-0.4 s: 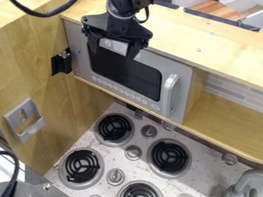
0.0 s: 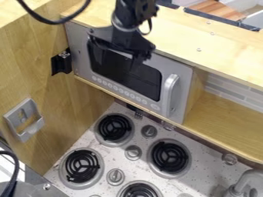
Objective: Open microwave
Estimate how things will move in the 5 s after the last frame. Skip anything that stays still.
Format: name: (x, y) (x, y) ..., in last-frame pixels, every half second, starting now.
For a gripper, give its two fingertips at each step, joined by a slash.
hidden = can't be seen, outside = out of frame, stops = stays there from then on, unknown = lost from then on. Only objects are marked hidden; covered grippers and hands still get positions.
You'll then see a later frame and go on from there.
silver microwave door: (128, 72) (128, 72) (128, 72) (128, 72) (128, 72) (126, 74) (123, 78) (118, 82) (113, 86) (115, 85) (116, 84)
black robot gripper: (99, 64)/(132, 71) (116, 76)/(148, 85) (133, 88)/(164, 99) (148, 93)/(178, 105) (152, 91)/(178, 103) (149, 95)/(171, 105) (143, 103)/(161, 110) (134, 112)/(149, 118) (121, 121)/(138, 127) (112, 122)/(140, 130) (115, 97)/(147, 109)

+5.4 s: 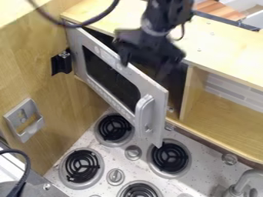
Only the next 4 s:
silver microwave door: (116, 84) (115, 85) (107, 91) (99, 96) (81, 103) (62, 109) (55, 111) (59, 110) (62, 109)
black robot gripper: (125, 67)/(158, 80) (151, 63)/(181, 76) (135, 80)/(165, 92) (118, 98)/(149, 107) (91, 105)/(124, 111) (64, 109)/(98, 113) (57, 109)/(89, 111) (61, 103)/(94, 107) (66, 98)/(99, 102)

